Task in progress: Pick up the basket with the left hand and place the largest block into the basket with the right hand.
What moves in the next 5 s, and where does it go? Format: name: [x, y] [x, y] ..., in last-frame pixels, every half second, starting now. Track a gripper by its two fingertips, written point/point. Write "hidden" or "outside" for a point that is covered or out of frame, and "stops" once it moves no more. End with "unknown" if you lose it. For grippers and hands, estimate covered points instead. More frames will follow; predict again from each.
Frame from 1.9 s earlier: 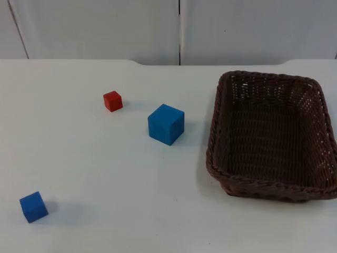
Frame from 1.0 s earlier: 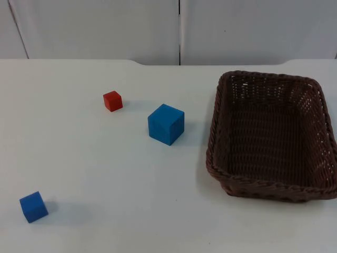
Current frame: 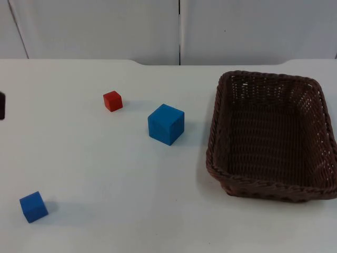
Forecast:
dark brown wicker basket: [272, 137] [272, 137] [272, 137] [272, 137] [272, 137] [272, 137] [272, 137] [272, 137] [281, 142] [299, 125] [304, 108]
left gripper: [0, 119]/[4, 106] [0, 71]/[33, 61] [45, 58]/[114, 49] [126, 70]/[190, 68] [180, 86]/[240, 85] [196, 98]/[256, 96] [210, 118]/[269, 116] [212, 137]/[264, 139] [224, 153]/[253, 156] [241, 136]/[251, 138] [245, 120]/[256, 121]

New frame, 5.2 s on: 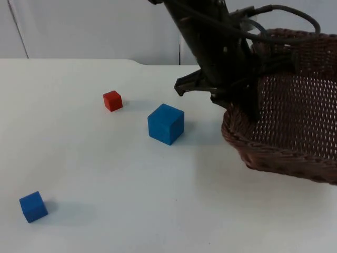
dark brown wicker basket: [304, 106] [281, 85] [235, 75] [153, 93] [90, 125] [77, 145] [72, 145] stops
left gripper: [246, 118]/[256, 119] [220, 92]/[230, 93] [174, 81]/[185, 82] [90, 109]/[102, 109] [22, 149]/[33, 148] [4, 171]/[15, 169] [0, 172]/[11, 170] stops

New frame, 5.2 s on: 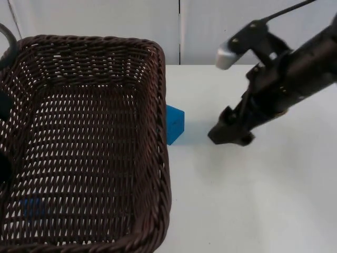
large blue cube: [166, 124] [166, 124] [166, 124] [165, 122] [177, 101] [200, 65] [189, 45] [169, 29] [150, 14] [132, 12] [115, 13]
right gripper: [211, 139]/[219, 122] [189, 137]/[195, 120] [168, 135]/[172, 117] [159, 130]/[165, 114] [170, 106]/[177, 91] [192, 67]/[201, 53] [184, 45]/[192, 33] [166, 28]/[175, 18] [149, 11]/[158, 3] [129, 9]/[139, 0] [108, 10]/[120, 0]

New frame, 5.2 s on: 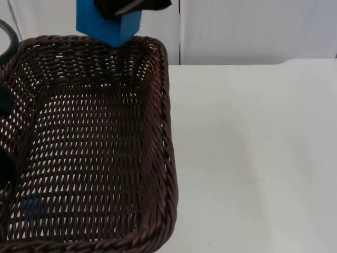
dark brown wicker basket: [77, 145] [77, 146] [77, 147] [78, 147] [79, 146] [87, 142] [113, 138] [153, 141] [180, 154] [184, 168] [178, 168]
large blue cube: [108, 14] [94, 59] [80, 102] [78, 105] [79, 104] [88, 100] [115, 102] [156, 114] [182, 130] [187, 143] [184, 142]
left gripper: [4, 173]/[16, 171] [4, 174]/[16, 172] [4, 175]/[16, 172] [4, 175]/[16, 173] [6, 174]/[17, 172] [18, 170]/[29, 168] [56, 165]/[67, 163] [105, 164]/[115, 163] [134, 171]/[143, 170] [115, 171]/[155, 160] [85, 132]/[128, 125]
right gripper: [100, 11]/[112, 0] [83, 57]/[98, 40] [63, 85]/[82, 61] [61, 35]/[77, 19] outside outside outside outside outside outside outside

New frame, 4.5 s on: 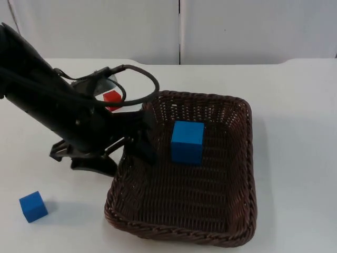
left gripper: [115, 171]/[155, 160] [85, 132]/[128, 125] outside outside outside outside outside outside outside outside outside

